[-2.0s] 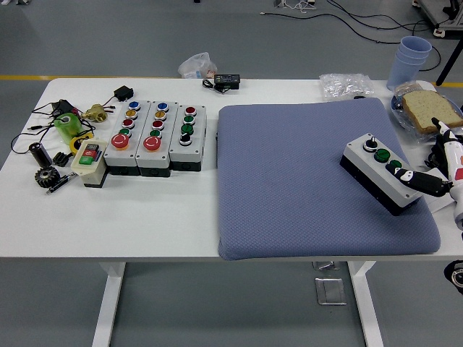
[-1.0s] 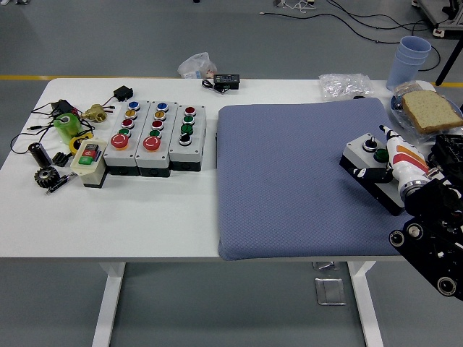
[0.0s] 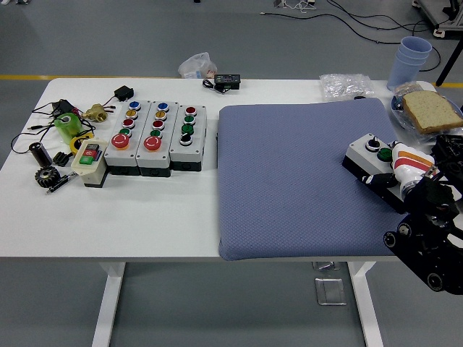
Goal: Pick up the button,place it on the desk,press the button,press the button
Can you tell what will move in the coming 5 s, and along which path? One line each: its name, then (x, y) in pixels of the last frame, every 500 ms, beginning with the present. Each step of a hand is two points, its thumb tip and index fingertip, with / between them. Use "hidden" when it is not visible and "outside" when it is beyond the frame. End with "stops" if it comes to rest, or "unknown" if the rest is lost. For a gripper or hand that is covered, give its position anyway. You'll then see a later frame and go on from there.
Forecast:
grey four-button control box: (385, 172) (361, 156) (308, 181) (294, 186) (297, 185) (302, 185) (306, 187) (308, 189) (310, 189) (310, 186) (307, 185)
white and black robot hand: (363, 179)/(389, 145) (345, 167)/(368, 127) (291, 201)/(292, 154) (280, 209)/(272, 161) (283, 208)/(274, 161) (288, 206)/(280, 160) (291, 207)/(284, 163) (293, 209)/(285, 165) (294, 209)/(284, 162) (297, 207)/(280, 156) (293, 204)/(274, 152)

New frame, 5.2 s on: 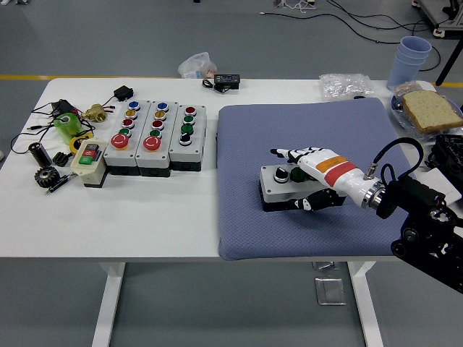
white and black robot hand: (289, 203)/(271, 151) (275, 176)/(267, 115) (300, 160)/(306, 108) (325, 180)/(326, 155) (330, 188)/(327, 172) (337, 180)/(332, 166) (336, 184)/(330, 169) (332, 186)/(326, 171) (327, 180)/(322, 163) (321, 181)/(316, 164) (318, 189)/(311, 172)

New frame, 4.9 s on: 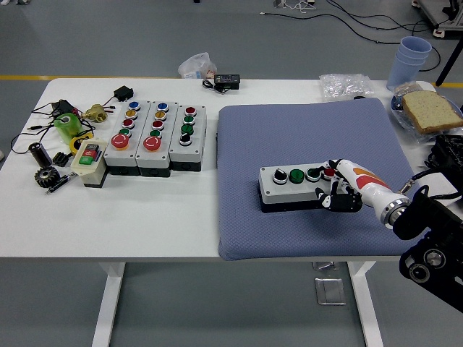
white and black robot hand: (318, 190)/(310, 173) (319, 182)/(314, 166) (353, 116)/(360, 90) (411, 120)/(430, 88) (417, 150)/(443, 124) (422, 155)/(444, 128) (425, 149)/(449, 122) (430, 147)/(455, 123) (435, 145)/(459, 126) stops

